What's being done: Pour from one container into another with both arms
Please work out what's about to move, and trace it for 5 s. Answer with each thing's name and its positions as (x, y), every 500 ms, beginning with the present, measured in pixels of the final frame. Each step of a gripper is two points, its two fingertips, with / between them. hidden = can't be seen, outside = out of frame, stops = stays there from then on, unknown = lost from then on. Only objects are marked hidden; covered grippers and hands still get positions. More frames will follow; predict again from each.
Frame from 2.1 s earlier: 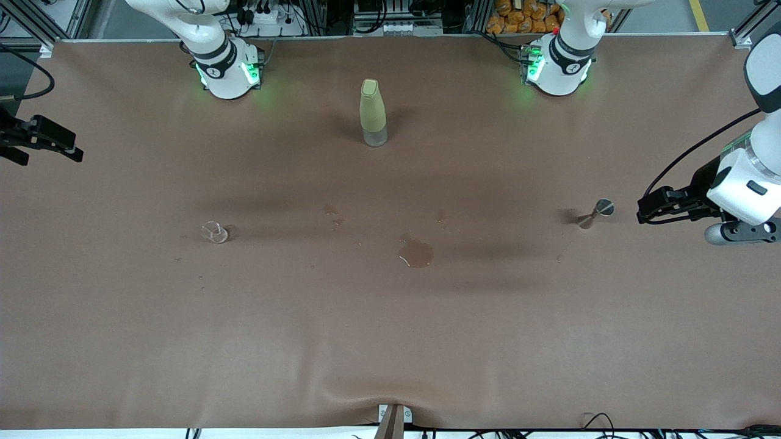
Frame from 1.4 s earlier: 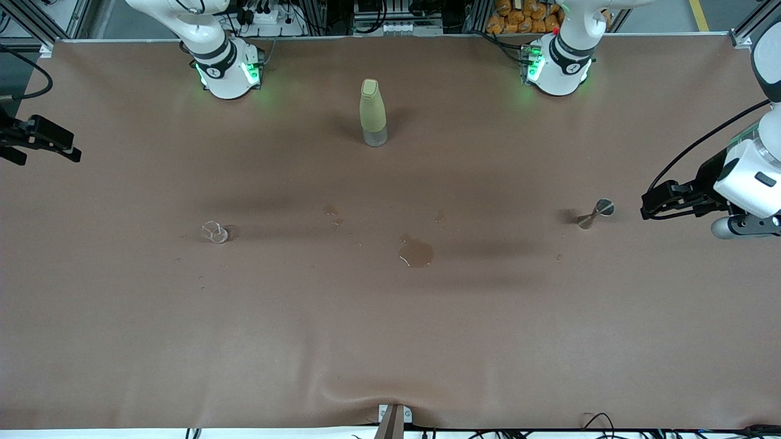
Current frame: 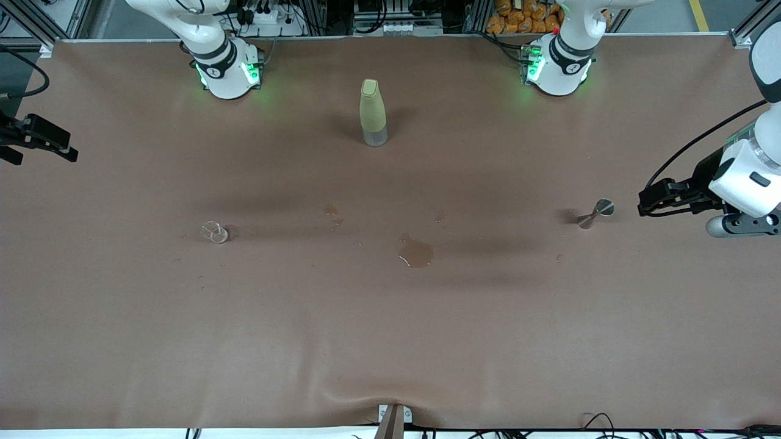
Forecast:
robot's left gripper: (642, 212)/(690, 210) (642, 212)/(689, 210) (641, 212)/(689, 210) (641, 212)/(689, 210) (641, 212)/(689, 210) (650, 211)/(699, 213) (684, 211)/(723, 225) (680, 210)/(705, 242) (655, 211)/(662, 249) (638, 206)/(639, 242) (620, 207)/(620, 239)
robot's right gripper: (23, 160)/(74, 157) (23, 161)/(74, 157) (22, 162)/(74, 156) (19, 164)/(72, 155) outside/(49, 152) outside/(26, 153) outside/(6, 150) (34, 219)/(55, 178) (96, 239)/(108, 201) (147, 246)/(155, 213) (179, 239)/(185, 209)

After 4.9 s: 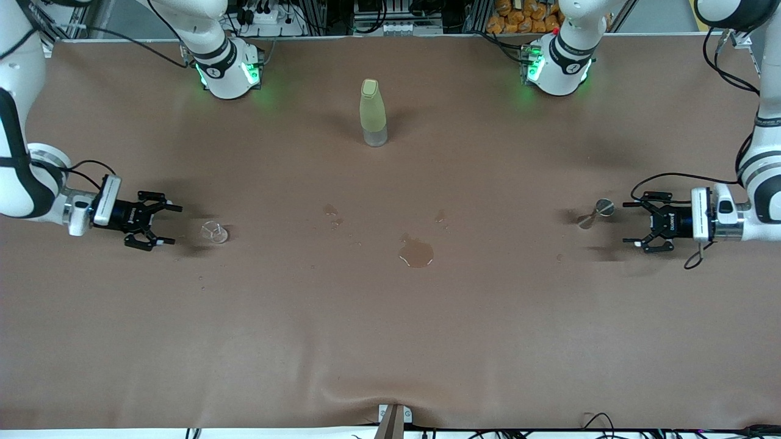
metal jigger: (597, 215) (597, 215) (597, 215) (597, 215) (597, 216) (596, 219) (587, 227) (550, 240) (509, 251) (466, 258) (426, 253)
robot's left gripper: (623, 207)/(623, 240) (606, 206)/(607, 237) (598, 207)/(599, 236) (591, 209)/(591, 233) (589, 212)/(590, 230) (588, 216)/(588, 226) (581, 225)/(581, 231) (543, 239)/(543, 246) (496, 253)/(496, 261) (455, 261)/(456, 269) (420, 253)/(420, 261)
robot's right gripper: (176, 241)/(182, 211) (190, 236)/(197, 206) (193, 240)/(202, 211) (201, 246)/(211, 217) (211, 254)/(221, 224) (215, 256)/(225, 227) (222, 256)/(231, 227) (223, 256)/(232, 227) (230, 249)/(234, 236) (233, 245)/(234, 240) (237, 245)/(239, 240)

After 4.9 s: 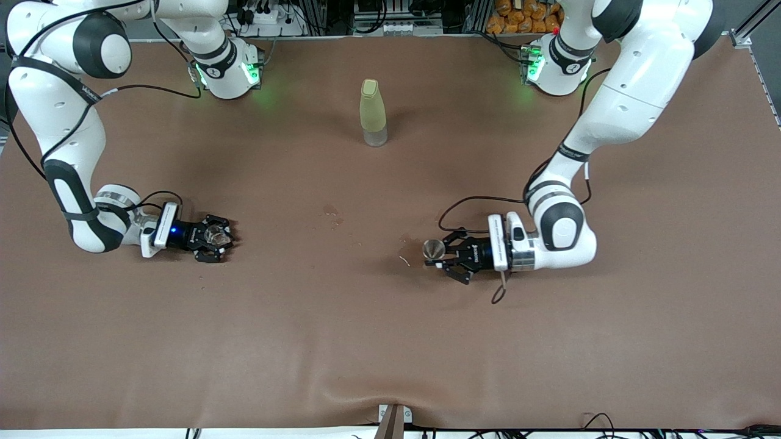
small clear glass cup: (216, 235) (204, 234) (188, 226) (190, 211) (206, 193) (227, 175) (265, 162) (293, 156) (305, 151) (316, 146) (317, 147)
metal jigger: (432, 255) (396, 244) (352, 224) (322, 208) (312, 203) (310, 205) stops
robot's left gripper: (424, 255)/(424, 263) (390, 245)/(390, 253) (345, 223)/(345, 231) (318, 207)/(317, 215) (310, 203)/(309, 210) stops
robot's right gripper: (238, 245)/(239, 240) (228, 243)/(229, 237) (212, 236)/(213, 229) (219, 217)/(219, 211) (235, 200)/(235, 193) (258, 178)/(258, 172) (294, 168)/(294, 161) (325, 163)/(325, 156) (337, 155)/(337, 149) (341, 151)/(342, 144) (343, 149)/(344, 142)

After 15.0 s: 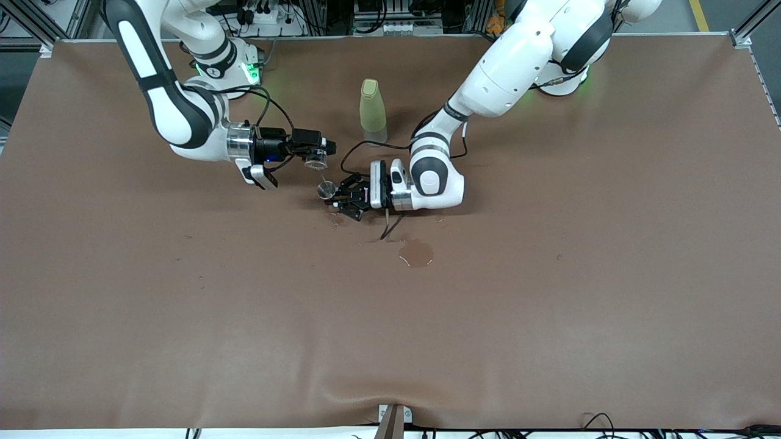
small clear glass cup: (316, 157) (316, 157) (316, 156) (285, 167) (231, 186) (214, 193) (197, 201) (196, 209) (202, 217) (206, 220) (207, 221)
metal jigger: (328, 198) (329, 198) (329, 199) (333, 204) (355, 210) (418, 209) (482, 207) (554, 198) (598, 198) (605, 204) (603, 208)
robot's left gripper: (324, 195)/(324, 202) (325, 197)/(325, 204) (325, 197)/(325, 204) (327, 200)/(327, 207) (341, 215)/(341, 222) (391, 212)/(390, 220) (470, 207)/(469, 214) (549, 196)/(549, 203) (593, 194)/(594, 201) (596, 202)/(596, 209) (595, 205)/(595, 212)
robot's right gripper: (344, 148)/(343, 146) (344, 149)/(343, 147) (344, 151)/(343, 148) (322, 160)/(322, 155) (249, 195)/(250, 188) (232, 203)/(232, 197) (217, 206)/(217, 200) (218, 216)/(219, 211) (227, 222)/(227, 217) (228, 224)/(228, 219) (223, 235)/(224, 212)

